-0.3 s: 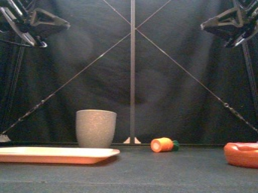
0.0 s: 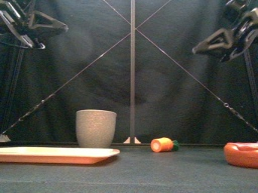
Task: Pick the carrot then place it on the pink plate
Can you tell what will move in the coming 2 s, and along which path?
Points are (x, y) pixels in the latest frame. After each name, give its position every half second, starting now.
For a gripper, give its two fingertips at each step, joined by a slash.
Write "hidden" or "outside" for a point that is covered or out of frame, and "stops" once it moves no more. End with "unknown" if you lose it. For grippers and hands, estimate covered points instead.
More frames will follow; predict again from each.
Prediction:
right gripper: (193, 50)/(194, 52) (167, 97)/(166, 99) (166, 116)/(165, 116) (165, 135)/(163, 133) (164, 147)/(162, 143)

